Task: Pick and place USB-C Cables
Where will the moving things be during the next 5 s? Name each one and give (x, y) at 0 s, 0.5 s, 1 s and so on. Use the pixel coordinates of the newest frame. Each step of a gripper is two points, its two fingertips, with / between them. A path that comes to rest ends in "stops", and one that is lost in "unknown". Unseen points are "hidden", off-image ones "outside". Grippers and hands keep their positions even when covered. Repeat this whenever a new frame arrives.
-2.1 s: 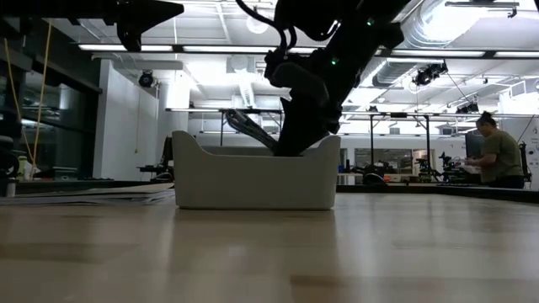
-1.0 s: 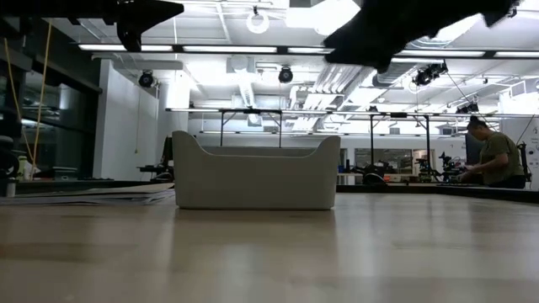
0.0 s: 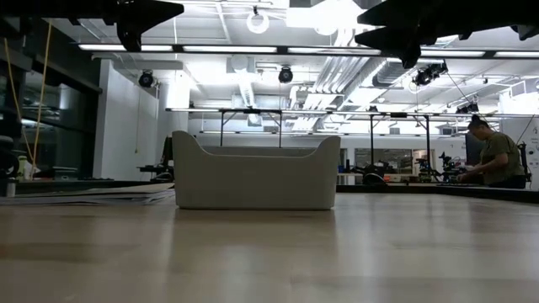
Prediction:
robot's left gripper: (183, 5)/outside (183, 6)/outside (183, 5)/outside (184, 17)/(181, 5) (173, 33)/(173, 32) (151, 60)/(151, 60) (127, 94)/(127, 94) stops
robot's right gripper: (355, 22)/(354, 40) (356, 20)/(354, 38) (357, 21)/(354, 39) (357, 23)/(355, 41) (357, 26)/(355, 44) (358, 29)/(356, 47) (360, 25)/(356, 44) (365, 16)/(363, 27) (411, 6)/(411, 6) (432, 18)/(432, 18) (435, 33)/(435, 33)

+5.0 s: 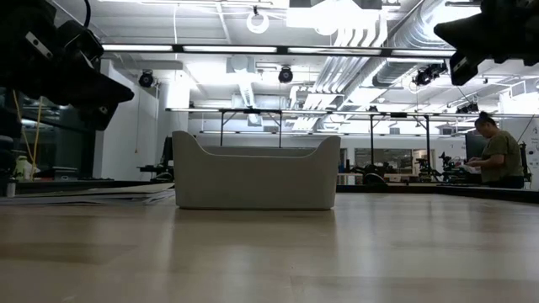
robot's left gripper: (131, 96)/(130, 95) (131, 96)/(130, 95) (131, 96)/(130, 95) (131, 96)/(130, 95) (131, 96)/(130, 95) (130, 96)/(130, 95) (130, 96)/(130, 95) (119, 51)/(118, 51) (123, 41)/(123, 41) (106, 41)/(105, 40) (108, 44)/(107, 44)
robot's right gripper: (435, 33)/(435, 33) (427, 72)/(427, 72) (427, 78)/(427, 78) stops

